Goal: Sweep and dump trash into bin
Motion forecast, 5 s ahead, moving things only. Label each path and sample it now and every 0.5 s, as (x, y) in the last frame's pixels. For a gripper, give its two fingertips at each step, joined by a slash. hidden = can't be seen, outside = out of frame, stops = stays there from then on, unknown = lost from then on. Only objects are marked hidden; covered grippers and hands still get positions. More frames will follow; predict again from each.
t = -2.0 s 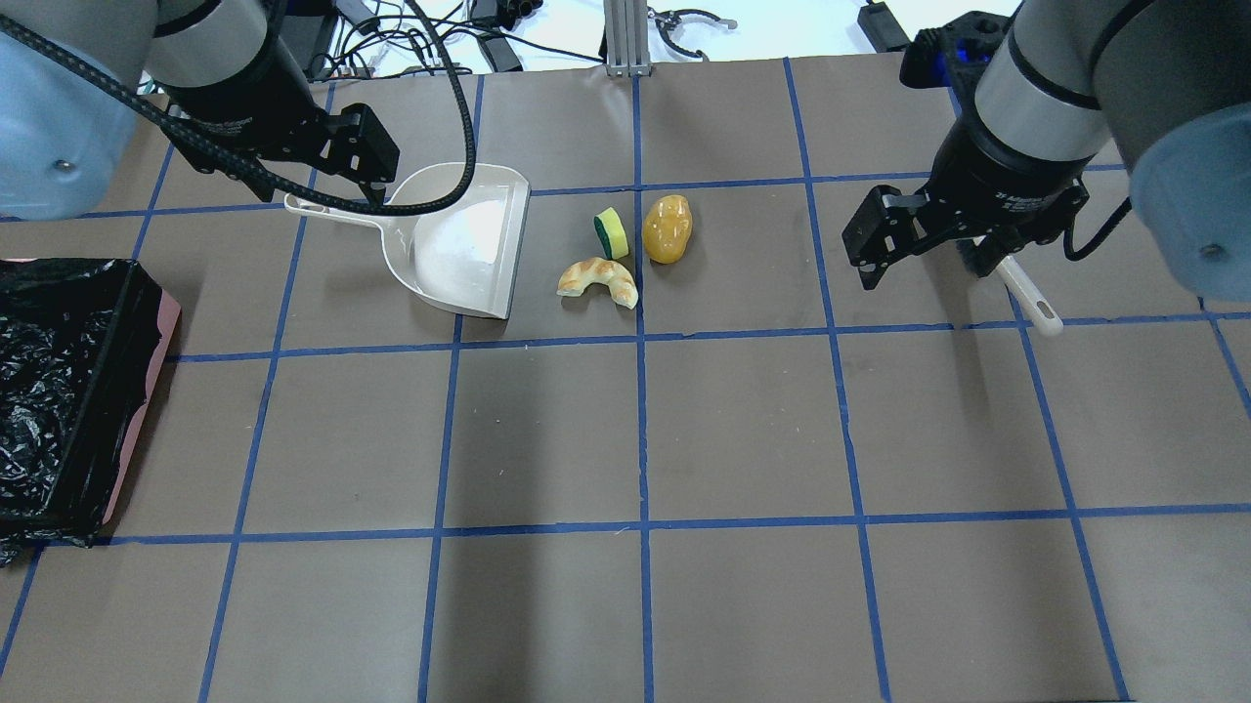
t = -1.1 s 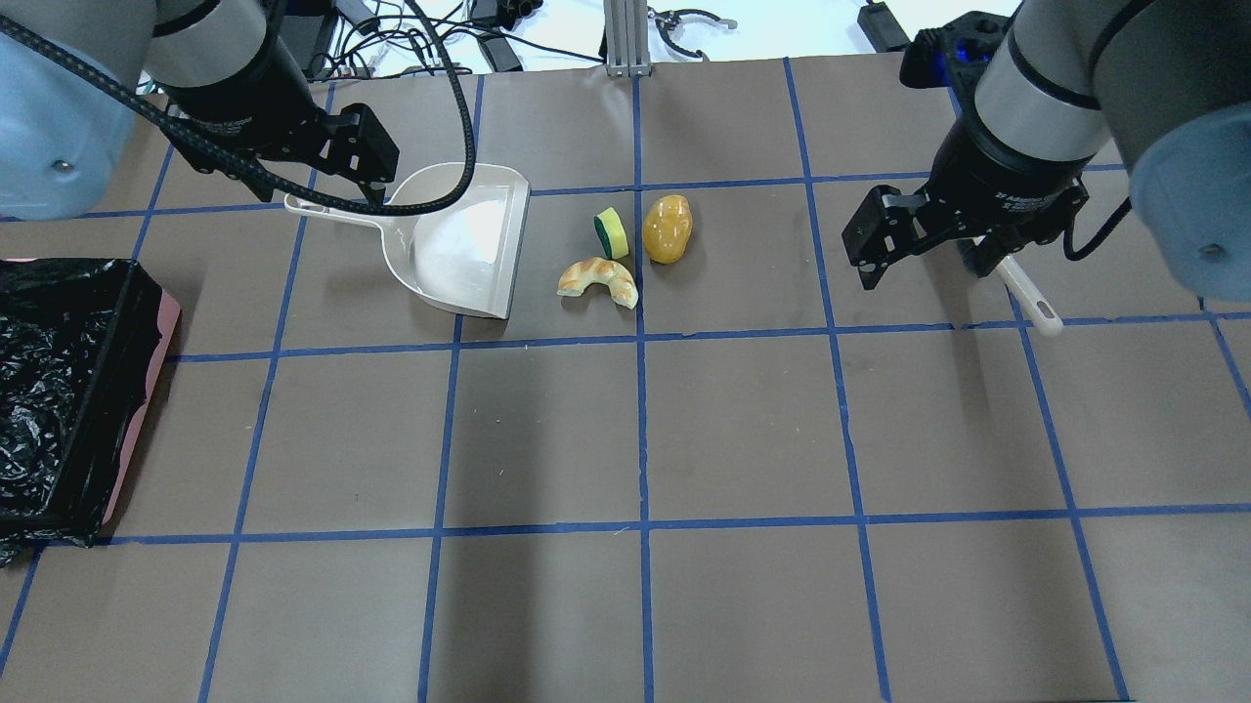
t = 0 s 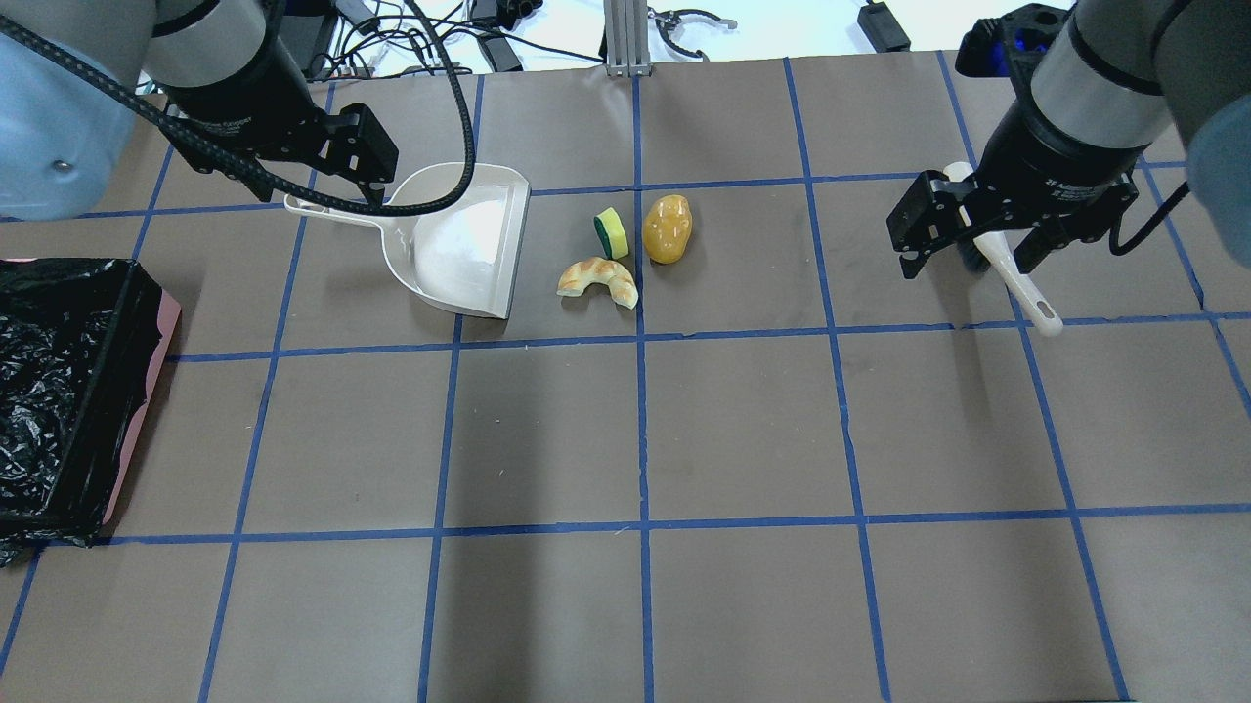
white hand brush with black bristles: (989, 240) (989, 240) (989, 240) (989, 240) (989, 240) (989, 240) (989, 240) (989, 240) (989, 240) (976, 230) (961, 217)
robot's right gripper: (908, 273)/(1013, 270) (937, 271)/(1038, 258) (1015, 276)/(1104, 260) (1038, 278)/(1114, 264) (1013, 296)/(1085, 289) (1003, 318)/(1072, 312) (1001, 322)/(1065, 316) (1003, 317)/(1063, 312) (1007, 319)/(1051, 316) (1022, 309)/(1043, 307) (1000, 297)/(1020, 295)

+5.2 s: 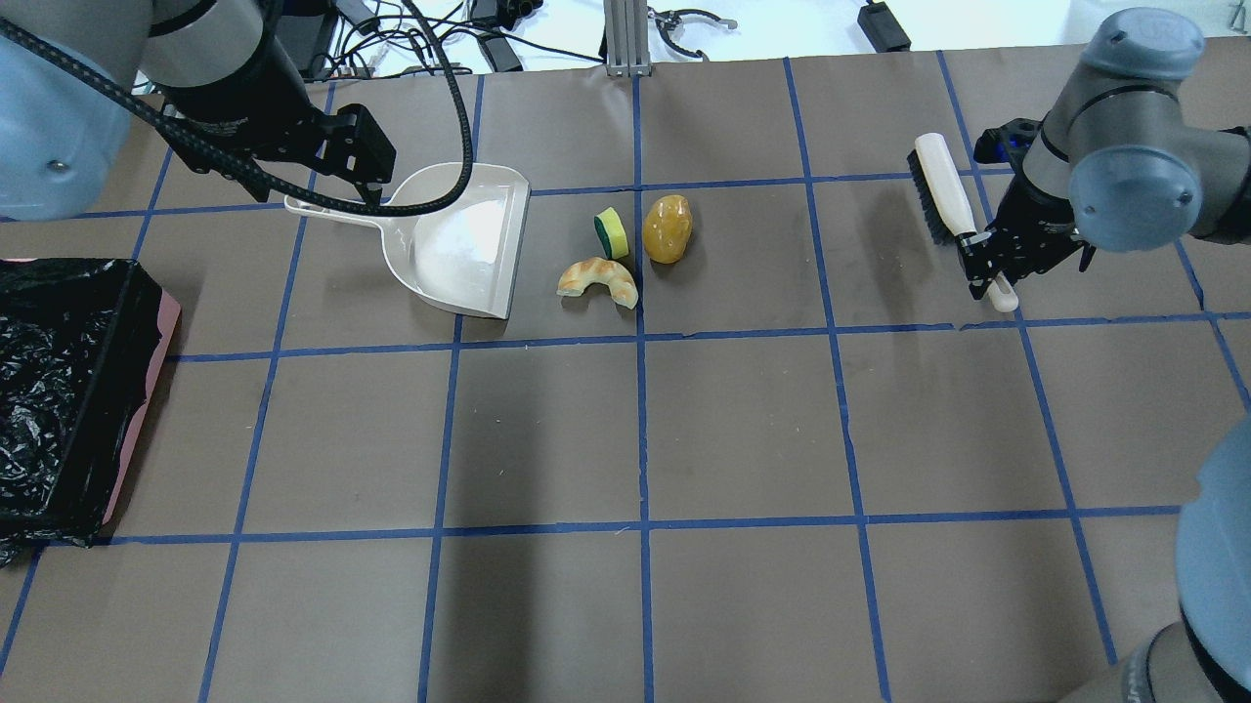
white hand brush with black bristles: (956, 213) (930, 210) (916, 209) (892, 213) (862, 221) (832, 229) (808, 240) (800, 249) (793, 255) (783, 262) (770, 270)
robot's left gripper: (274, 196)/(375, 201) (267, 195)/(369, 199) (257, 197)/(359, 200) (264, 215)/(358, 224) (311, 213)/(373, 248) (352, 190)/(375, 245) (344, 202)/(347, 257) (344, 204)/(340, 259) (341, 195)/(335, 250) stops
robot's right gripper: (976, 295)/(997, 293) (938, 293)/(959, 291) (919, 292)/(941, 292) (896, 297)/(918, 297) (859, 305)/(881, 305) (827, 315)/(848, 315) (807, 324)/(828, 325) (793, 332)/(815, 334) (786, 338)/(807, 340) (773, 343)/(795, 346) (753, 351)/(775, 355)

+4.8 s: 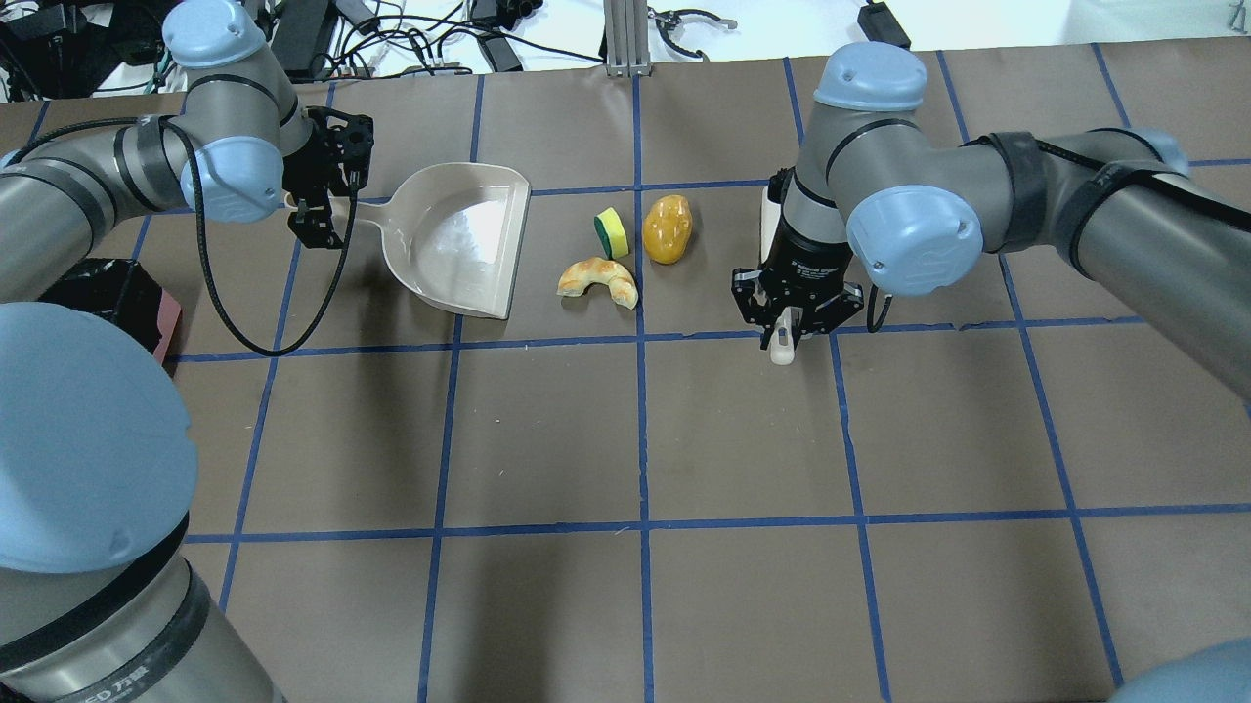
white hand brush with black bristles: (778, 266) (761, 274) (743, 283) (733, 283) (725, 281) (705, 283) (660, 273) (623, 270) (588, 269) (552, 268) (526, 266)
robot's left gripper: (344, 200)/(338, 248) (345, 209)/(341, 242) (344, 215)/(342, 235) (351, 211)/(348, 231) (348, 217)/(344, 237) (354, 229)/(349, 249) stops
robot's right gripper: (764, 346)/(786, 350) (744, 357)/(766, 361) (721, 369)/(743, 373) (711, 369)/(732, 373) (697, 366)/(718, 371) (680, 365)/(701, 371) (632, 352)/(653, 358) (602, 350)/(622, 358) (561, 342)/(580, 350) (529, 345)/(548, 354) (500, 342)/(518, 352)

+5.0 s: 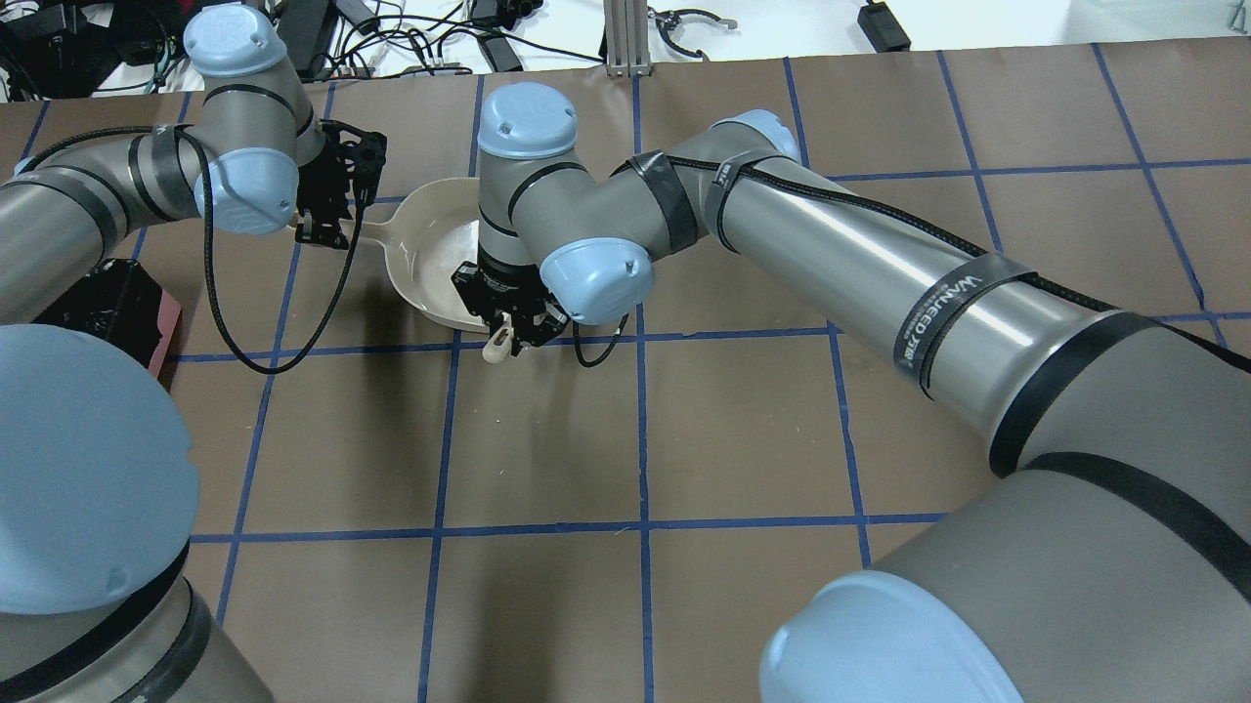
white hand brush with black bristles: (524, 266) (499, 266) (472, 275) (451, 275) (443, 269) (469, 254) (527, 241) (561, 236) (587, 224) (601, 221) (597, 219)
robot's right gripper: (497, 342)/(515, 351) (469, 339)/(487, 349) (438, 350)/(456, 361) (403, 346)/(420, 360) (385, 339)/(401, 354) (442, 326)/(460, 338) (523, 318)/(544, 323) (568, 318)/(590, 319) (595, 305)/(616, 305) stops

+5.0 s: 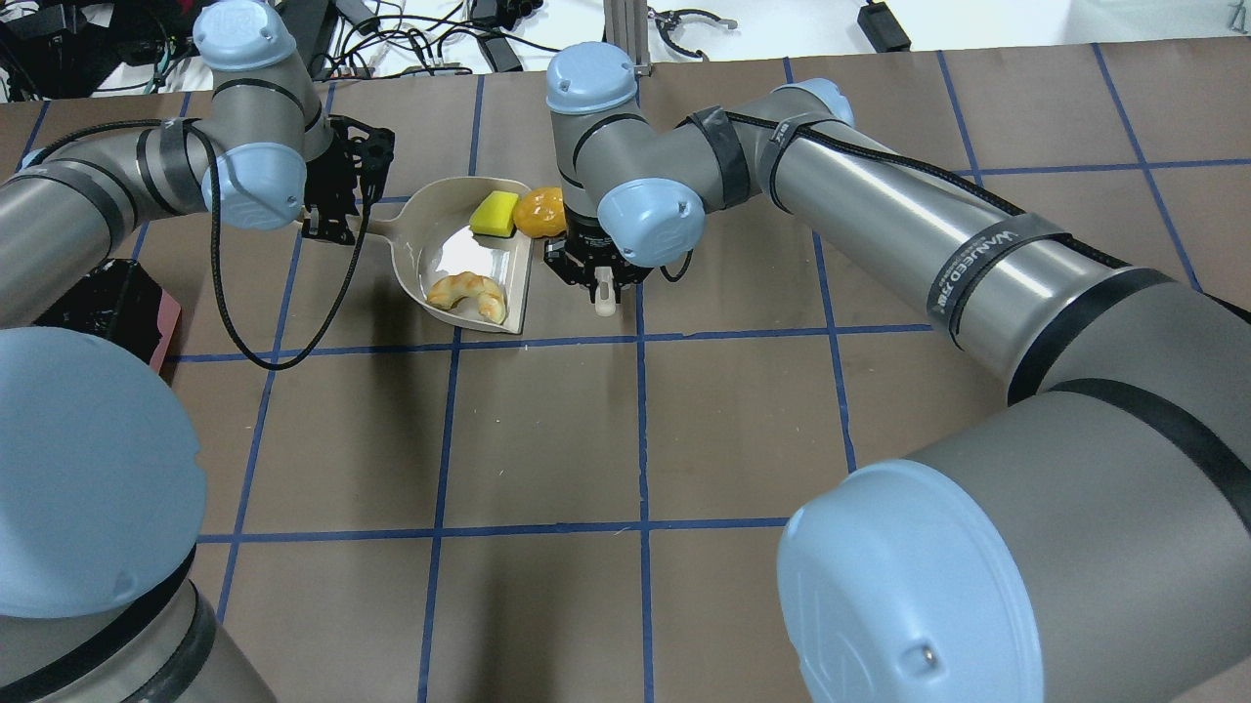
white dustpan: (451, 250) (451, 250) (451, 250) (451, 250) (451, 250) (450, 250) (450, 250) (443, 240) (435, 228) (407, 192) (288, 199)
white hand brush with black bristles: (596, 219) (581, 214) (546, 221) (504, 239) (483, 243) (499, 220) (542, 192) (639, 168) (747, 144) (897, 146) (958, 186)
yellow and green sponge: (495, 213) (492, 213) (476, 213) (444, 222) (439, 226) (438, 227) (438, 227) (430, 220) (421, 212) (393, 188) (275, 198)
yellow-brown potato: (543, 213) (540, 213) (518, 213) hidden hidden hidden (481, 215) (471, 208) (459, 200) (428, 164) (308, 166)
croissant: (467, 295) (467, 295) (467, 295) (465, 295) (464, 295) (463, 295) (463, 295) (459, 284) (454, 271) (430, 237) (303, 251)
robot's left gripper: (355, 225)/(350, 245) (355, 225)/(350, 245) (355, 226)/(350, 245) (355, 225)/(350, 245) (355, 225)/(350, 244) (353, 224)/(348, 244) (351, 228)/(347, 247) (353, 228)/(349, 247) (336, 224)/(334, 244) (307, 208)/(305, 229) (191, 215)/(187, 238)
robot's right gripper: (597, 300)/(616, 300) (576, 292)/(596, 293) (543, 303)/(563, 305) (493, 316)/(513, 320) (462, 322)/(482, 327) (488, 303)/(509, 307) (536, 281)/(558, 283) (626, 249)/(648, 248) (752, 235)/(776, 233) (904, 233)/(928, 233) (976, 269)/(998, 268)

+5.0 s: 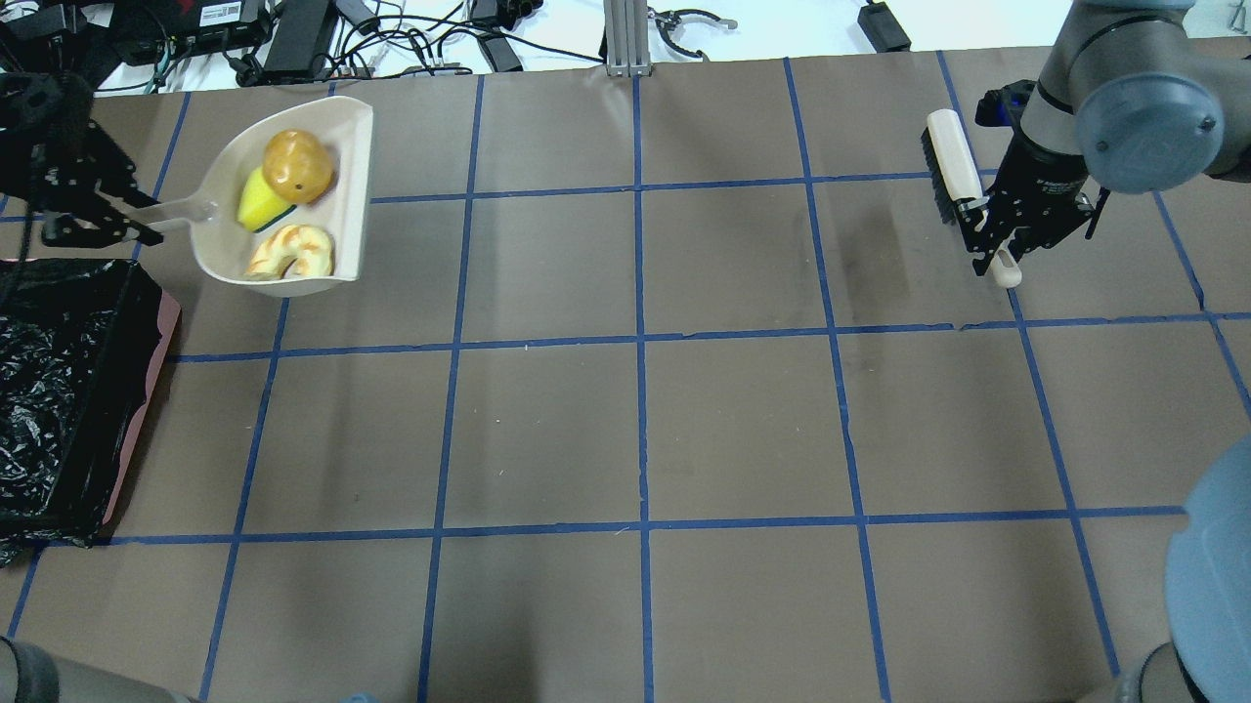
white dustpan: (278, 199) (81, 292) (7, 311) (0, 297) hidden hidden hidden (20, 254) (157, 230) (285, 222) (368, 230)
white hand brush with black bristles: (964, 189) (976, 205) (984, 209) (987, 212) (987, 219) (992, 225) (997, 229) (998, 232) (995, 239) (996, 247) (1002, 255)
yellow and green sponge: (264, 199) hidden hidden hidden (25, 363) (24, 363) (23, 363) (23, 363) (23, 363) hidden hidden
yellow-brown potato: (297, 166) (99, 254) hidden hidden (102, 318) stops
croissant: (291, 252) (78, 354) hidden hidden (25, 430) (49, 405) (76, 377) (76, 377) (76, 377) hidden hidden
robot's left gripper: (173, 219)/(169, 242) outside outside outside outside outside outside outside (35, 189)/(26, 214) (187, 188)/(180, 209) (265, 195)/(258, 215)
robot's right gripper: (978, 271)/(1000, 270) (1005, 286)/(1026, 284) (1007, 287)/(1029, 286) (1005, 287)/(1026, 287) (1003, 294)/(1024, 293) (1014, 305)/(1035, 304) (1021, 307)/(1043, 306) (1019, 310)/(1041, 309) (1014, 321)/(1036, 321) (1013, 321)/(1036, 321) (1003, 319)/(1050, 318)

